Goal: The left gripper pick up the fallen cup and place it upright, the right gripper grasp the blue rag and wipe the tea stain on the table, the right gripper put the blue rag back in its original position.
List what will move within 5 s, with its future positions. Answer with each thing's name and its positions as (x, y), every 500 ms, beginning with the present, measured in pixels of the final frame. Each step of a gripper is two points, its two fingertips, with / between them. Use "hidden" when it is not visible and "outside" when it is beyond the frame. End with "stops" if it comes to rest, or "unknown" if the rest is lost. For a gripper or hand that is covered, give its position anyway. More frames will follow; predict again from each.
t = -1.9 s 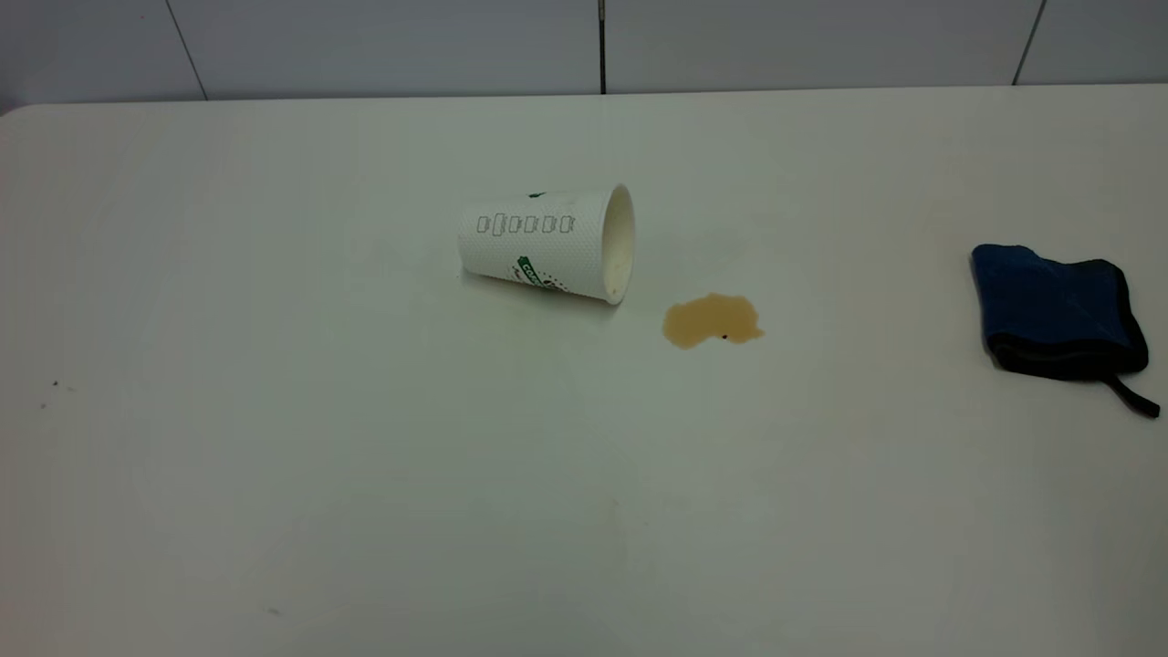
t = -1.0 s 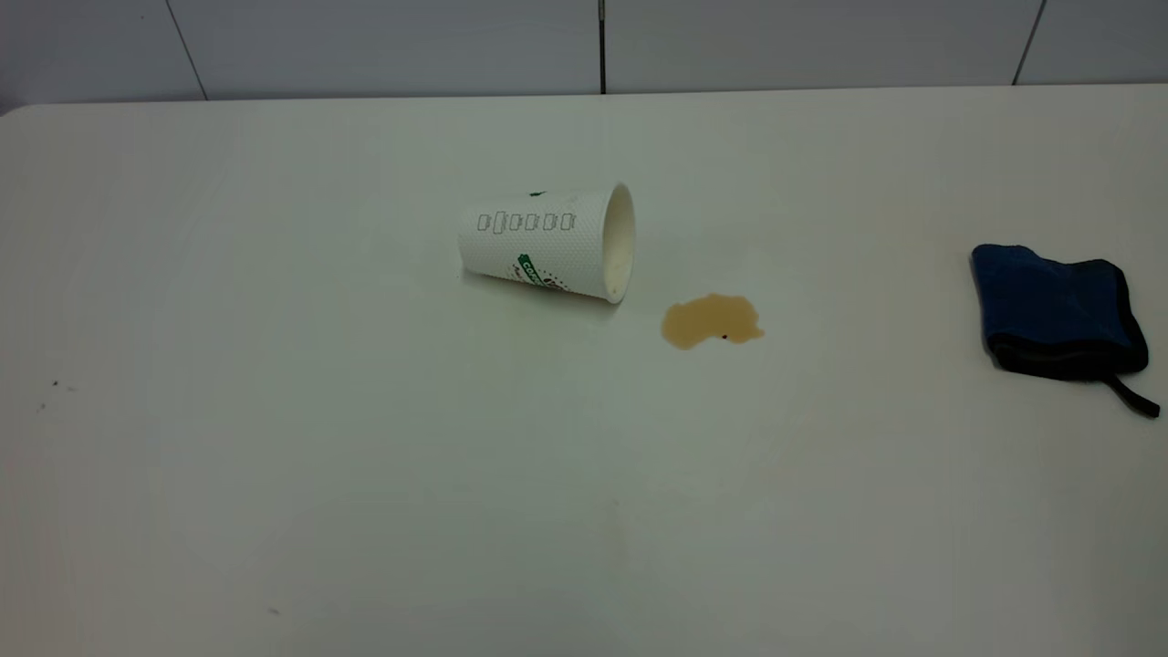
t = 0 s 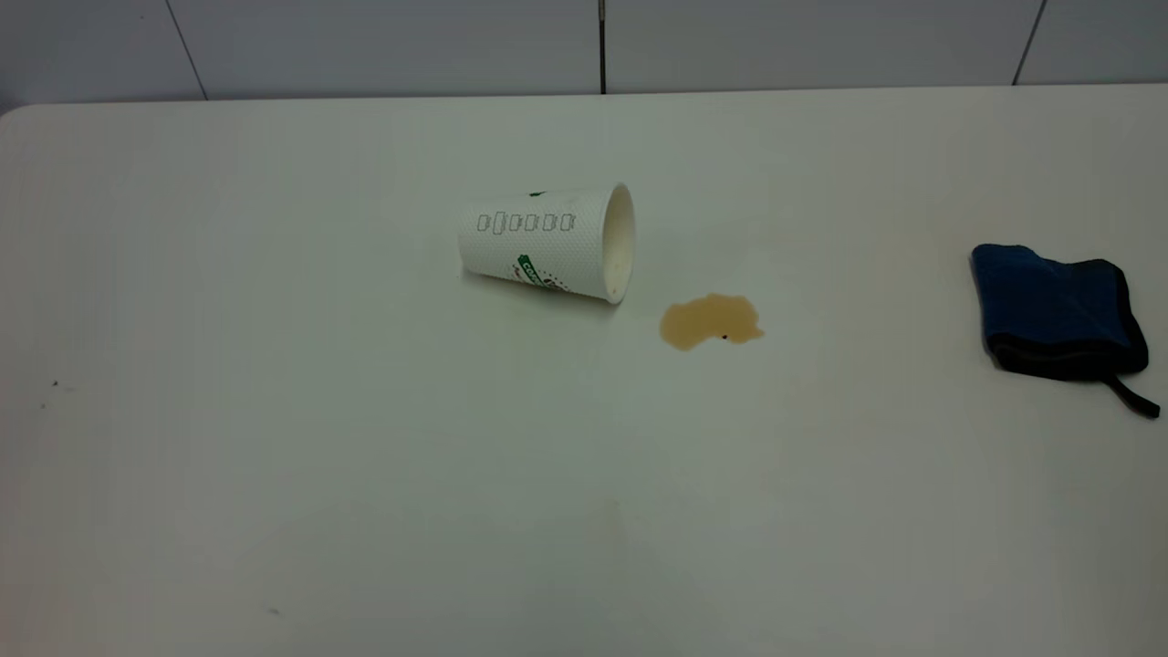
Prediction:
robot's left gripper: outside outside (337, 8)/(414, 32) (471, 108)/(541, 161) (593, 110)/(661, 168) (612, 164)/(674, 206) (619, 138)/(683, 175) (584, 136)/(653, 172) (597, 153)/(667, 185) (574, 174)/(643, 204) (558, 195)/(624, 225)

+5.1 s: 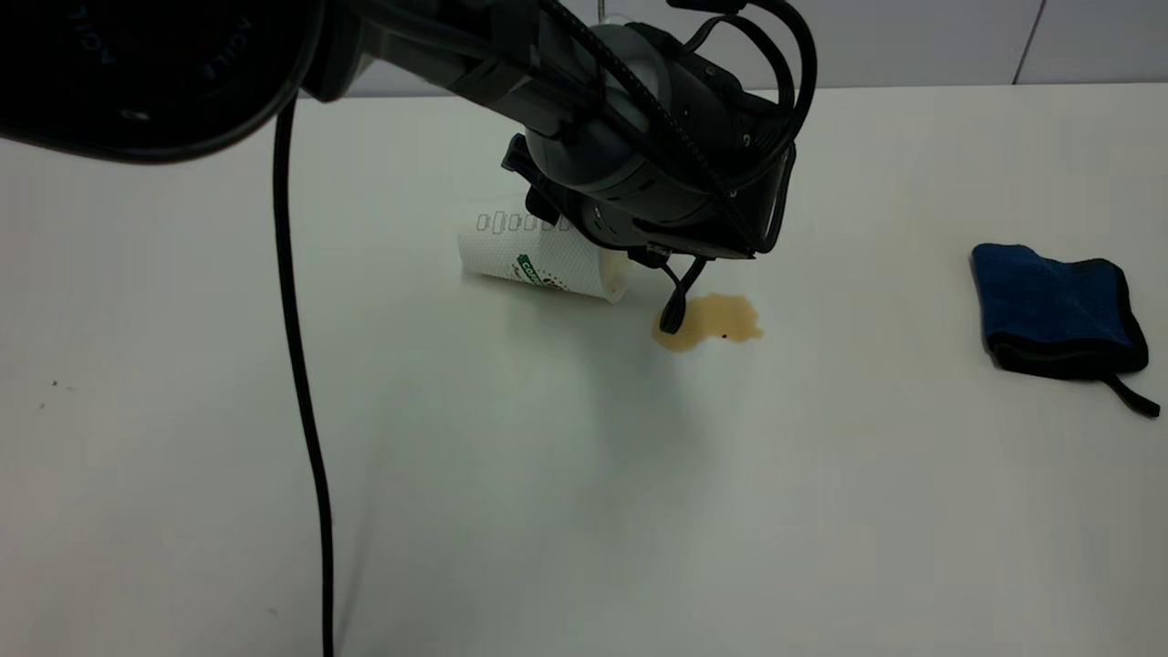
white paper cup: (549, 243) (530, 225) (551, 99) (456, 121) (451, 183) (470, 226) (478, 221) stops
robot's left gripper: (554, 190)/(620, 221) (544, 190)/(556, 196) (519, 28)/(520, 29) (407, 61)/(407, 62) (412, 131)/(413, 131) (435, 197)/(438, 198) (423, 180)/(464, 183) (402, 37)/(451, 38) outside outside outside

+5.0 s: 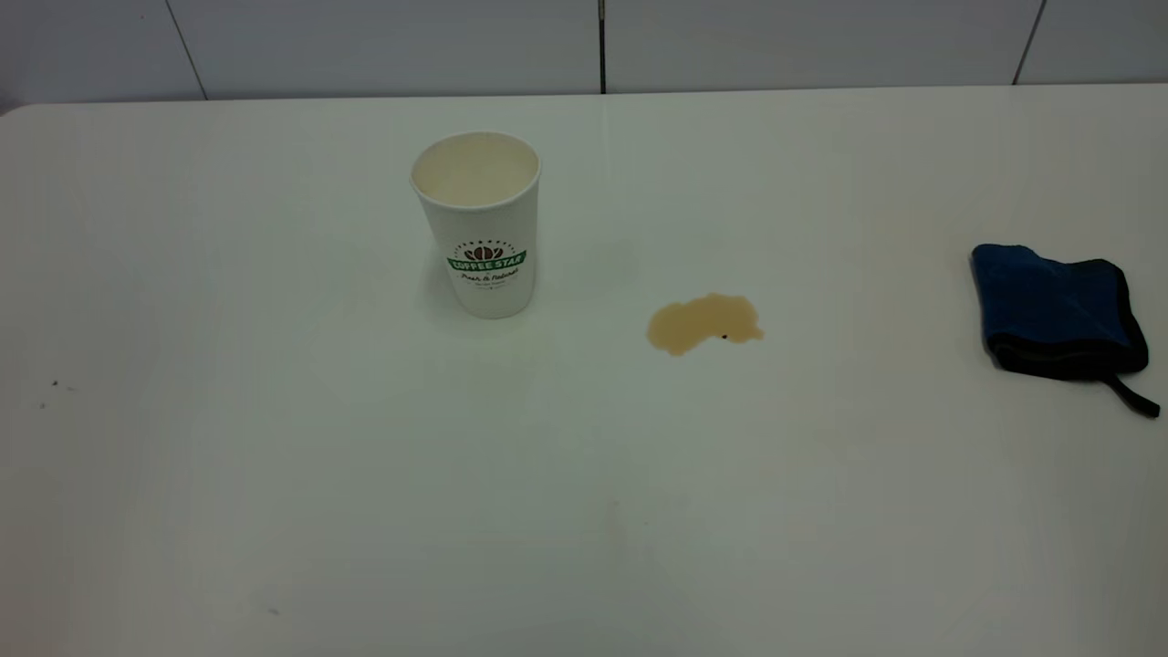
blue rag with black trim: (1058, 316) (1058, 316) (1058, 316) (1058, 316) (1059, 316) (1060, 316) (1061, 316) (996, 313) (844, 306) (701, 300) (762, 305)
robot's right gripper: outside outside outside outside outside (1052, 261)/(1144, 247) (1004, 283)/(1077, 275) (1021, 313)/(1048, 306) (822, 249)/(827, 247) (676, 295)/(681, 292) (757, 347)/(761, 344)

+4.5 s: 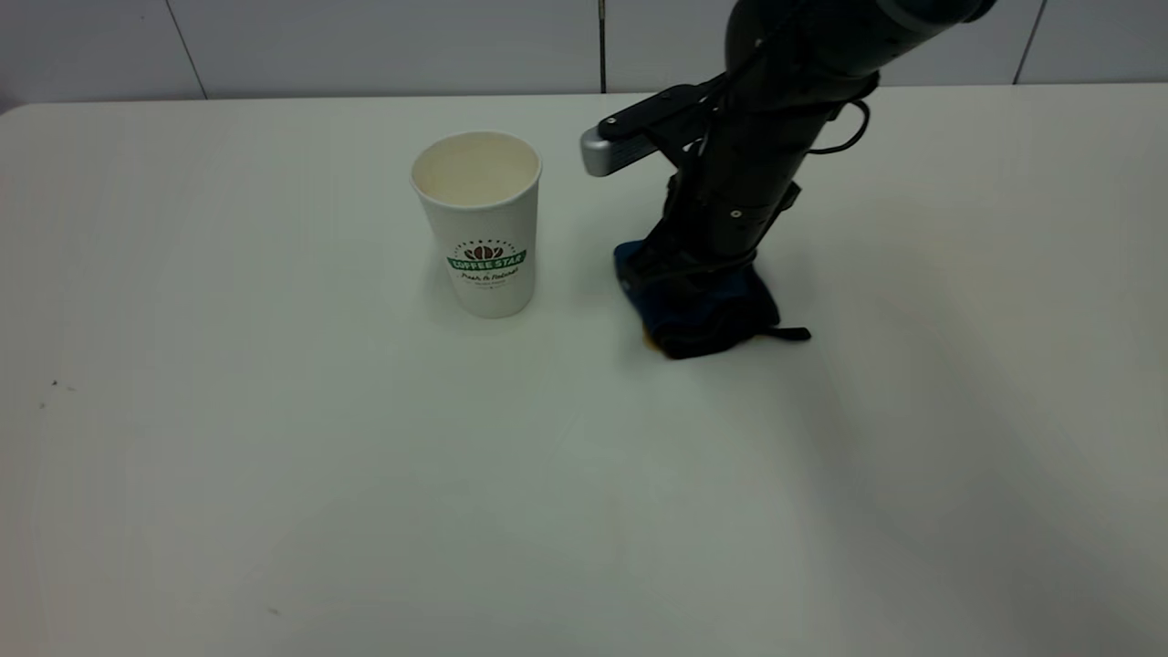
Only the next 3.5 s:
blue rag with black trim: (699, 299) (760, 305) (820, 310) (879, 311) (931, 295) (983, 280) stops
robot's right gripper: (682, 291)/(687, 288) (747, 356)/(751, 352) (710, 311)/(716, 308) (904, 287)/(911, 285) (922, 269)/(989, 259) (1078, 28)/outside outside outside

